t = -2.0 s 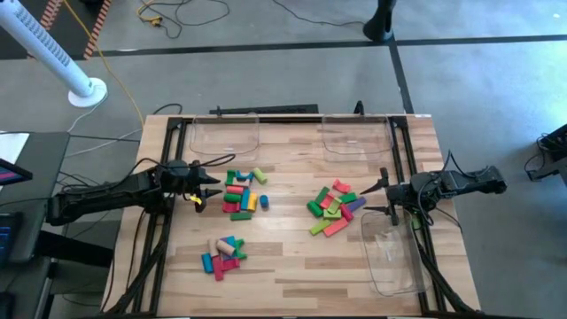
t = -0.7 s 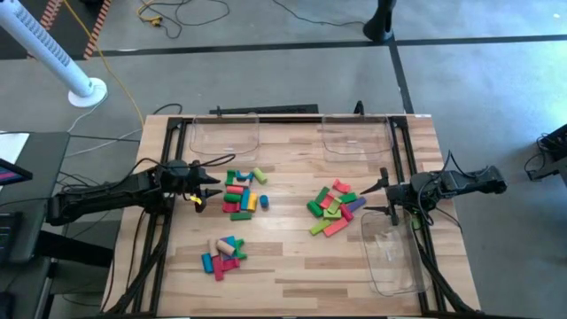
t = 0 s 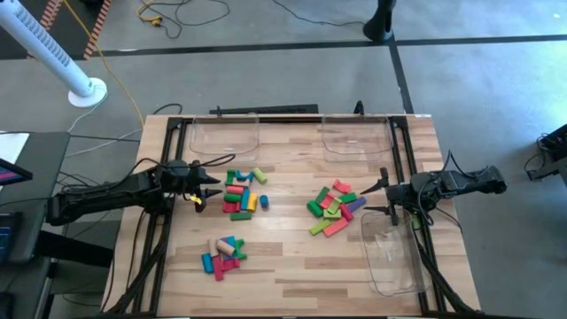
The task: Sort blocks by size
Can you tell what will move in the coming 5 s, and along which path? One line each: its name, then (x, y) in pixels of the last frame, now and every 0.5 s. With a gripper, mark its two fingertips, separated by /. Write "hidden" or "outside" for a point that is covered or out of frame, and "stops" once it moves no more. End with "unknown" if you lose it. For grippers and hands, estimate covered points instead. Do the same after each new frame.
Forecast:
robot's left gripper: (220, 184)/(221, 192) (220, 184)/(221, 192) (220, 184)/(221, 192) (220, 184)/(221, 192) (220, 184)/(221, 192) (220, 184)/(221, 192) (221, 181)/(222, 189) (227, 168)/(229, 175) (217, 161)/(215, 171) (249, 186)/(247, 196) (265, 195)/(262, 211)

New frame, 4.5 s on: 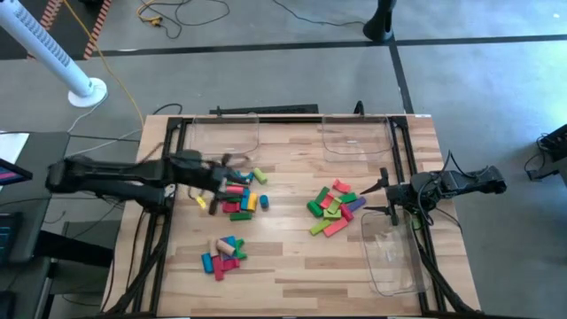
blue cylinder block: (264, 201) (264, 201) (264, 201) (264, 201) (264, 201) (270, 193) (290, 151) (273, 136) (249, 127) hidden hidden
robot's left gripper: (251, 187)/(248, 198) (265, 195)/(262, 211) (268, 195)/(266, 210) (269, 195)/(268, 207) (268, 199)/(266, 206) (275, 191)/(274, 199) (297, 144)/(298, 152) (288, 132)/(289, 139) (254, 116)/(257, 122) (229, 129)/(232, 135) (227, 121)/(232, 131)

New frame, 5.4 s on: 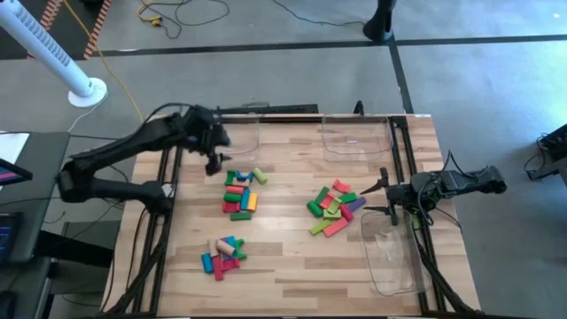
red arch block: (231, 207) (231, 207) (231, 207) (231, 207) (233, 207) (237, 207) (246, 202) (259, 189) (268, 177) stops
yellow cylinder block: (252, 202) (252, 202) (252, 202) (252, 202) (254, 202) (258, 201) (263, 199) (272, 195) (281, 190) (287, 187) (294, 183)
robot's left gripper: (229, 149)/(230, 161) (227, 171)/(227, 183) (224, 192)/(223, 203) (223, 199)/(222, 210) (228, 201)/(227, 210) (231, 204)/(230, 210) (244, 197)/(242, 204) (264, 186)/(263, 194) (271, 174)/(271, 182) stops
robot's right gripper: (363, 208)/(360, 193) (363, 208)/(360, 193) (362, 205)/(359, 191) (361, 203)/(359, 188) (361, 200)/(360, 185) (364, 192)/(364, 175) (362, 186)/(361, 168) (320, 187)/(321, 169) (277, 177)/(280, 160) (273, 187)/(274, 170) (272, 186)/(273, 169)

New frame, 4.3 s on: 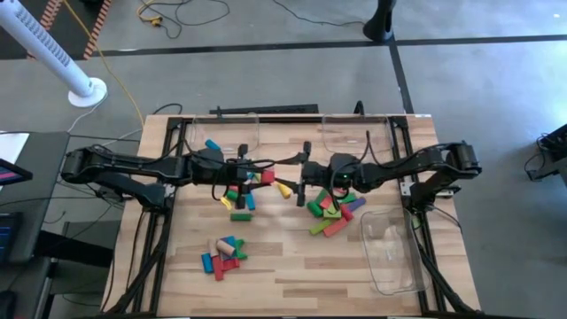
red arch block: (266, 176) (267, 177) (268, 178) (275, 182) (275, 181) (278, 177) (296, 156) (310, 140) hidden hidden hidden
yellow cylinder block: (284, 189) (291, 185) (298, 181) hidden (321, 168) (327, 165) stops
robot's left gripper: (271, 175)/(271, 183) (272, 174)/(272, 183) (272, 176)/(271, 185) (279, 179)/(278, 187) (277, 180)/(277, 188) (277, 179)/(276, 187) (267, 168)/(267, 183) (232, 170)/(234, 184) (224, 189)/(224, 202) (223, 200)/(222, 213) (227, 209)/(226, 221)
robot's right gripper: (272, 179)/(274, 162) (272, 188)/(274, 171) (270, 187)/(272, 169) (270, 188)/(271, 173) (270, 188)/(271, 174) (271, 187)/(271, 176) (277, 177)/(278, 166) (313, 134)/(319, 126) (335, 124)/(342, 119) (338, 133)/(344, 129) (337, 136)/(345, 131)

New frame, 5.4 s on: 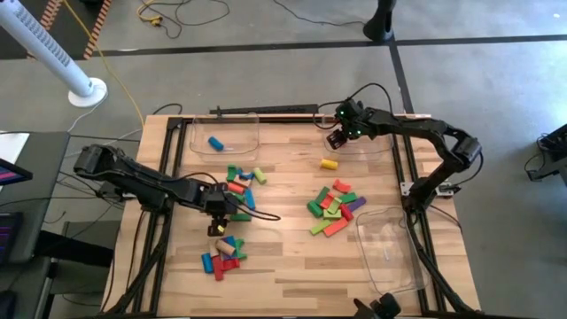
green rectangular block: (241, 216) (241, 216) (242, 215) (246, 212) (255, 212) (262, 214) (265, 217) (267, 220) (267, 222) stops
robot's left gripper: (231, 208)/(229, 220) (236, 211)/(235, 222) (240, 213)/(239, 218) (248, 207)/(247, 213) (257, 208)/(255, 213) (263, 216)/(261, 221) (265, 219)/(262, 223) stops
robot's right gripper: (335, 137)/(345, 131) (332, 132)/(342, 125) (328, 136)/(336, 127) (320, 172)/(323, 158) (297, 219)/(294, 203) (280, 228)/(276, 214) (275, 232)/(269, 219) (273, 228)/(270, 220) (273, 226)/(270, 218) (271, 226)/(268, 219) (267, 232)/(264, 226)

